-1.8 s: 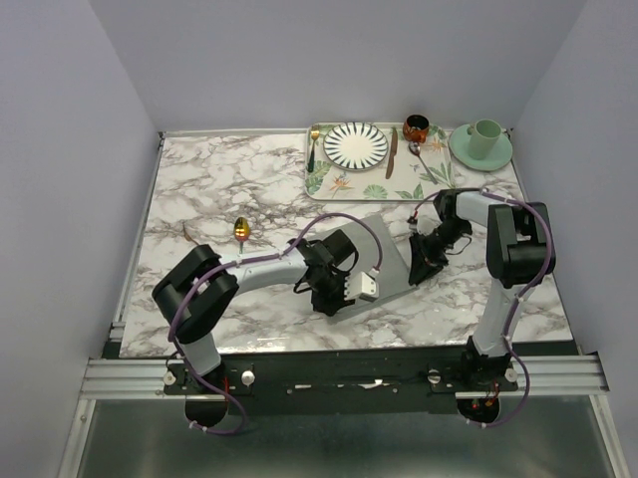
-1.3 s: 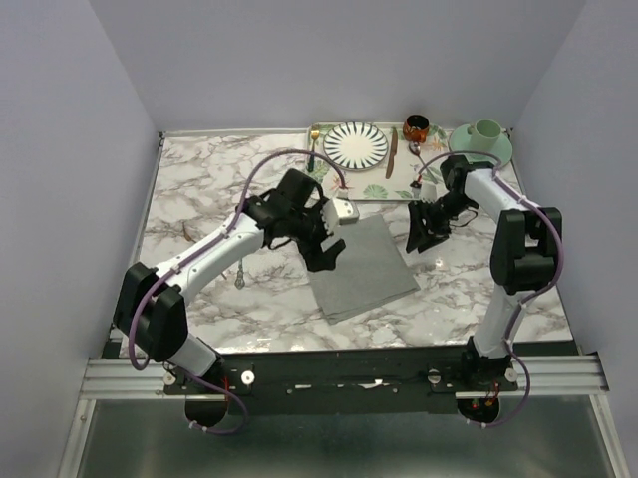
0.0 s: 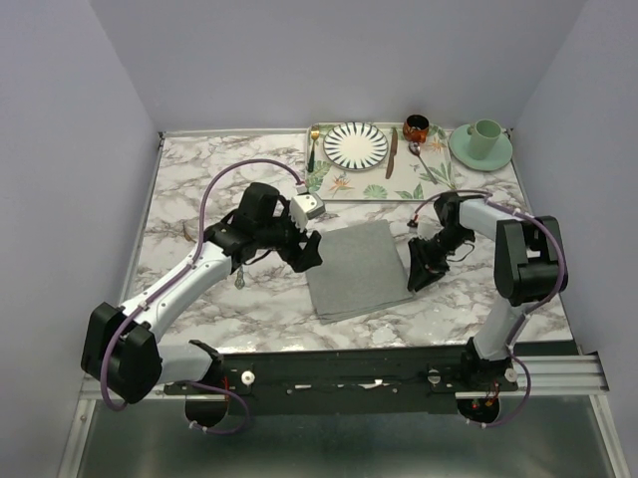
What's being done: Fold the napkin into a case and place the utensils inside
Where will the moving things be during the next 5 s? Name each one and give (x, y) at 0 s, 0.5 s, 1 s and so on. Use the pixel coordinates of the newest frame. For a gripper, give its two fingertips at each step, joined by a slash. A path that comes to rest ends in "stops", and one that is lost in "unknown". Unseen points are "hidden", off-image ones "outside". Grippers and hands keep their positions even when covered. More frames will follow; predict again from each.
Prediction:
robot's left gripper: (308, 241)/(323, 261) (308, 241)/(322, 261) (307, 240)/(321, 261) (307, 245)/(321, 264) (305, 218)/(324, 237) (322, 153)/(344, 171) (340, 226)/(355, 220) (339, 242)/(352, 233) (325, 232)/(338, 226) (327, 233)/(339, 227) (320, 235)/(333, 230)
robot's right gripper: (409, 288)/(415, 289) (409, 292)/(411, 293) (412, 284)/(412, 284) (415, 297)/(415, 297) (407, 261)/(423, 259) (381, 136)/(396, 130) (356, 210)/(367, 221) (357, 226)/(369, 237) (362, 228)/(373, 241) (353, 223)/(363, 236) (351, 220)/(361, 234)

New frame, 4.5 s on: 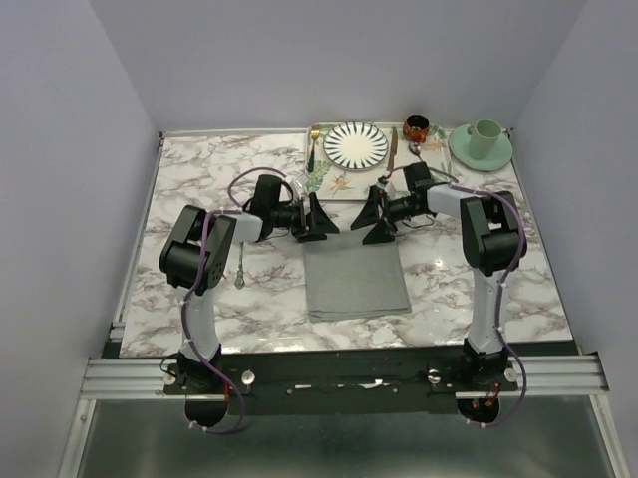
robot's left gripper: (326, 236)/(338, 230) (323, 235)/(335, 231) (329, 248)/(342, 246) (325, 247)/(338, 245) (325, 262)/(338, 261) (312, 242)/(322, 249) (318, 290)/(317, 297) (321, 305)/(317, 312) (325, 312)/(325, 312) (334, 326)/(332, 329) (338, 319)/(333, 329)
robot's right gripper: (352, 228)/(363, 242) (354, 223)/(363, 237) (362, 254)/(370, 269) (376, 256)/(385, 268) (375, 284)/(386, 297) (383, 271)/(399, 275) (394, 258)/(406, 257) (393, 255)/(406, 254) (392, 255)/(406, 254) (391, 248)/(406, 247) (390, 249)/(404, 248)

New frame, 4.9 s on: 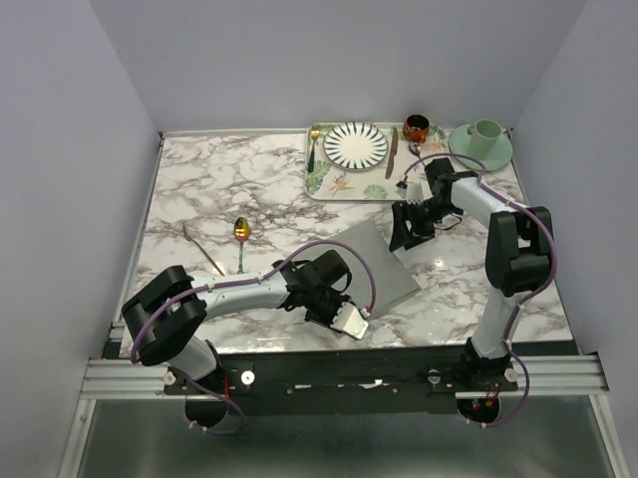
robot's left gripper: (338, 319)/(334, 327) (336, 324)/(332, 330) (338, 318)/(338, 318) (358, 248)/(358, 248) (360, 233)/(360, 233) (361, 235)/(361, 235) (361, 233)/(361, 233) (351, 215)/(356, 228) (329, 245)/(345, 251) (338, 252)/(352, 249) (332, 254)/(346, 248)
robot's right gripper: (390, 249)/(404, 248) (389, 250)/(404, 249) (389, 250)/(403, 249) (393, 235)/(408, 235) (397, 229)/(411, 230) (396, 238)/(410, 239) (397, 242)/(410, 243) (397, 239)/(410, 241) (368, 259)/(380, 263) (352, 261)/(361, 270) (343, 275)/(353, 283)

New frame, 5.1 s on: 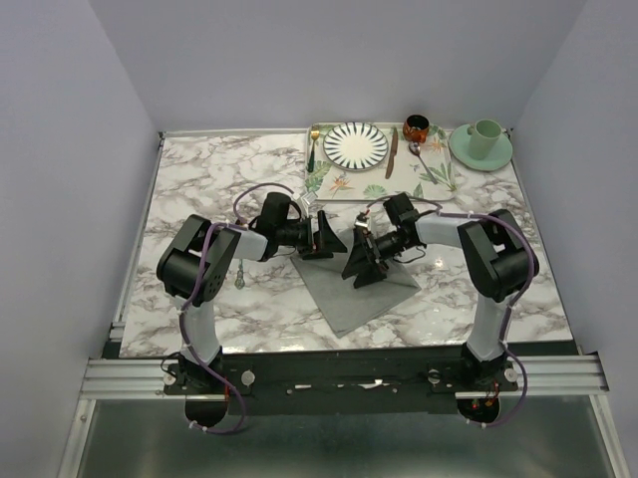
grey cloth napkin: (356, 278) (356, 278) (357, 278) (357, 278) (357, 278) (357, 278) (357, 278) (357, 278) (354, 284) (351, 296) (351, 296)
robot's left gripper: (331, 254)/(346, 249) (330, 254)/(344, 249) (330, 252)/(343, 247) (346, 243)/(356, 246) (357, 269)/(360, 268) (337, 264)/(341, 262) (324, 254)/(327, 253) (324, 225)/(329, 228) (316, 270)/(317, 270) (303, 245)/(313, 252) (311, 242)/(323, 245)
robot's right gripper: (343, 276)/(353, 285) (357, 281)/(365, 292) (372, 276)/(377, 290) (378, 278)/(383, 284) (381, 283)/(385, 285) (384, 287)/(385, 287) (384, 283)/(385, 284) (392, 261)/(400, 261) (401, 266)/(413, 266) (366, 240)/(378, 236) (347, 249)/(355, 245)

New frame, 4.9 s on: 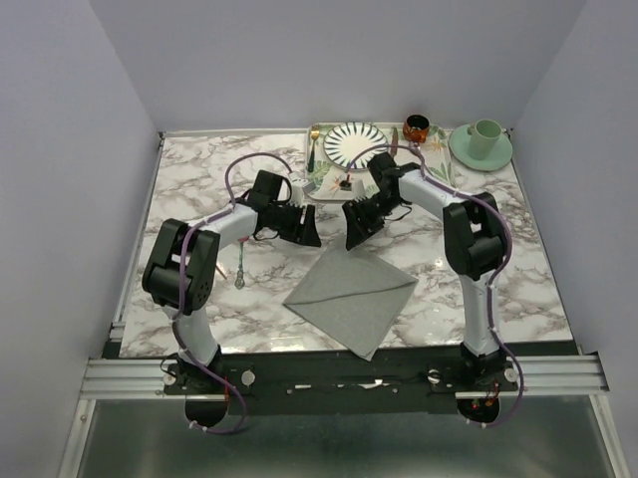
grey cloth napkin: (351, 296) (351, 296) (351, 296) (351, 296) (351, 297) (350, 296) (349, 295) (346, 290) (344, 287) (345, 284) (349, 262)
robot's left gripper: (309, 240)/(321, 244) (320, 243)/(332, 245) (329, 241)/(337, 243) (334, 244)/(337, 245) (334, 246)/(334, 246) (337, 245)/(337, 245) (333, 240)/(333, 240) (325, 237)/(325, 237) (325, 236)/(325, 236) (323, 241)/(323, 241) (326, 219)/(326, 219)
robot's right gripper: (347, 248)/(356, 243) (350, 247)/(350, 247) (350, 246)/(350, 246) (349, 245)/(349, 245) (365, 245)/(378, 239) (372, 258)/(382, 249) (379, 267)/(385, 263) (389, 270)/(394, 269) (392, 267)/(393, 267) (394, 266)/(394, 266) (399, 246)/(399, 246)

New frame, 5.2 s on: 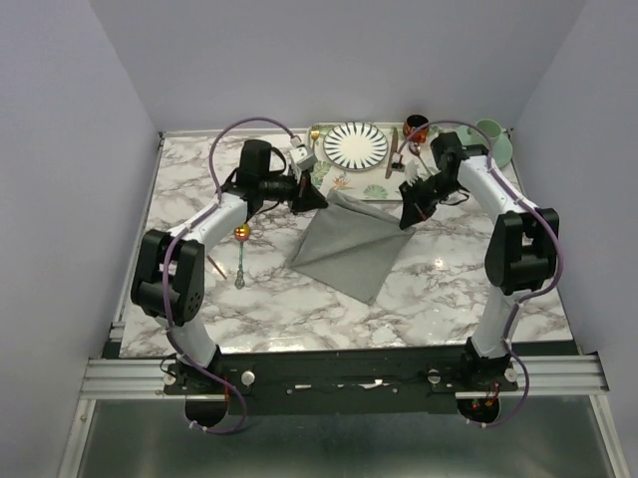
grey cloth napkin: (351, 244) (349, 206) (352, 228) (354, 183) (354, 191) (353, 232) (352, 270) stops
robot's left gripper: (327, 203)/(327, 203) (325, 201)/(325, 201) (327, 242)/(327, 242) (322, 161)/(322, 161) (322, 223)/(322, 223) (323, 283)/(323, 283) (317, 298)/(309, 313) (313, 272)/(314, 280) (306, 270)/(308, 275) (319, 267)/(322, 279) (310, 263)/(316, 270)
robot's right gripper: (401, 227)/(401, 227) (408, 200)/(408, 200) (405, 226)/(405, 226) (406, 147)/(406, 147) (402, 212)/(402, 212) (398, 270)/(398, 270) (397, 299)/(399, 279) (391, 274)/(397, 265) (391, 288)/(398, 283) (395, 285)/(404, 279) (389, 259)/(398, 253)

